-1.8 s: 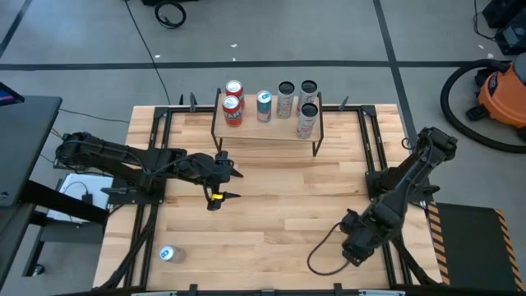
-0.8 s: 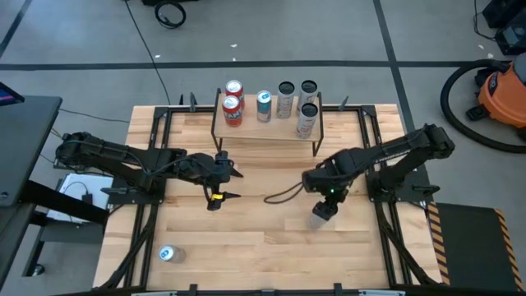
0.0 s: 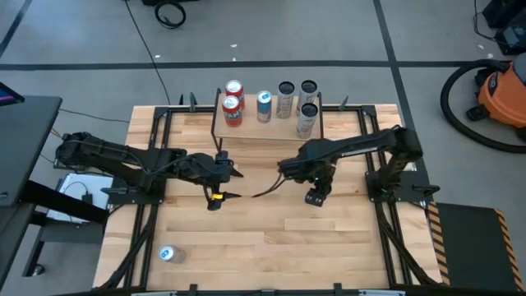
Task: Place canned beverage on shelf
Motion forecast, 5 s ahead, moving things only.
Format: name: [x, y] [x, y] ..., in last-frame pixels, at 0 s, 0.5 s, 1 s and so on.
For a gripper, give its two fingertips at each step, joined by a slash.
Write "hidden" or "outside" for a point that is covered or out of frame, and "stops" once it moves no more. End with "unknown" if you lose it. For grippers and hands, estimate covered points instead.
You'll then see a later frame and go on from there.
robot's left gripper: [244, 177]/[241, 196] [243, 177]/[241, 196] [243, 177]/[241, 196] [243, 177]/[241, 196] [243, 177]/[241, 196] [245, 175]/[243, 194] [255, 169]/[253, 190] [266, 173]/[265, 194] [279, 177]/[276, 197] [297, 177]/[294, 196] [302, 179]/[299, 197]
robot's right gripper: [322, 198]/[327, 185] [309, 195]/[311, 181] [310, 198]/[311, 183] [306, 203]/[308, 186] [303, 200]/[306, 182] [291, 198]/[294, 179] [293, 199]/[294, 177] [297, 201]/[300, 178] stops

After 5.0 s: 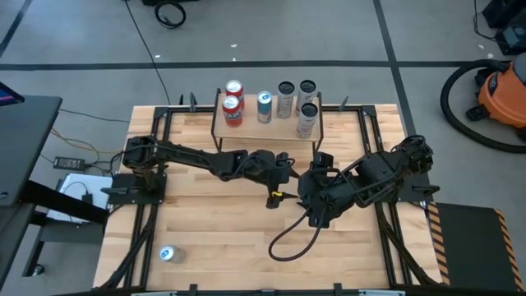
robot's left gripper: [302, 179]/[299, 197] [303, 180]/[300, 198] [304, 179]/[302, 197] [304, 181]/[302, 198] [305, 182]/[302, 200] [306, 182]/[304, 200] [308, 184]/[305, 202] [310, 185]/[307, 202] [311, 185]/[308, 201] [310, 187]/[308, 200] [308, 183]/[306, 196]

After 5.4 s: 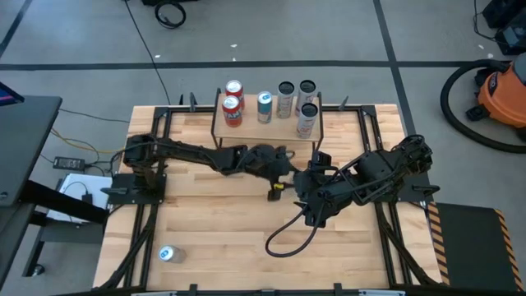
silver can with black top: [300, 180] [288, 153] [284, 136] [281, 122] stops
robot's left gripper: [300, 172]/[299, 185] [289, 138]/[291, 152] [280, 113]/[286, 125] [278, 106]/[285, 117] [281, 107]/[287, 118] [281, 106]/[287, 119] [281, 103]/[289, 118] [270, 100]/[278, 116] [240, 137]/[243, 154] [208, 172]/[211, 189] [186, 198]/[188, 216]

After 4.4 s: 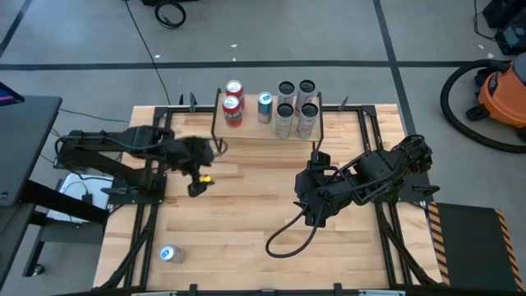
robot's left gripper: [211, 166]/[215, 183] [190, 193]/[193, 211] [175, 212]/[177, 231] [165, 230]/[168, 250] [159, 243]/[164, 263] [161, 246]/[168, 264] [160, 241]/[168, 260] stops

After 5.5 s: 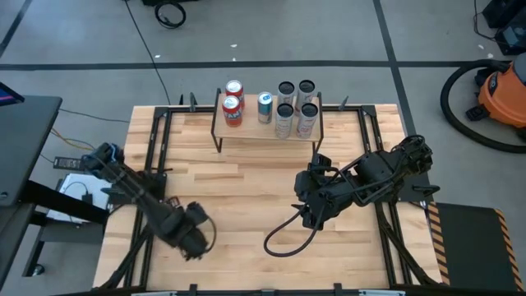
robot's left gripper: [182, 220]/[187, 233] [207, 193]/[216, 202] [218, 178]/[228, 185] [218, 180]/[228, 187] [220, 179]/[230, 188] [222, 179]/[232, 191] [226, 176]/[235, 189] [216, 166]/[223, 183] [200, 153]/[207, 172] [184, 145]/[189, 164] [164, 140]/[167, 160]
robot's right gripper: [293, 206]/[297, 181] [292, 204]/[297, 179] [292, 204]/[297, 179] [292, 204]/[297, 179] [292, 206]/[297, 181] [292, 206]/[297, 181] [292, 206]/[296, 181] [272, 210]/[276, 185] [249, 212]/[252, 187] [237, 201]/[243, 179] [237, 185]/[245, 166]

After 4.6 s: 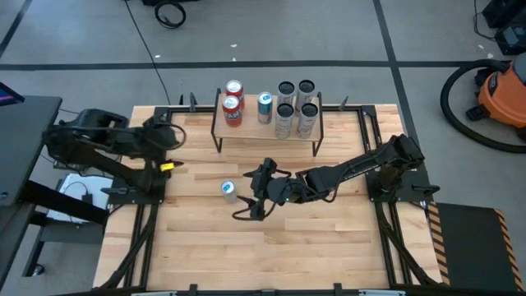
robot's left gripper: [180, 144]/[184, 164] [158, 138]/[160, 158] stops
robot's right gripper: [237, 196]/[244, 175] [236, 180]/[244, 162] [227, 183]/[235, 165] [225, 191]/[233, 173] [230, 192]/[242, 175] [229, 196]/[241, 180] [228, 196]/[240, 181] [225, 193]/[236, 178] [228, 192]/[237, 179] [236, 185]/[245, 176] [243, 186]/[252, 177]

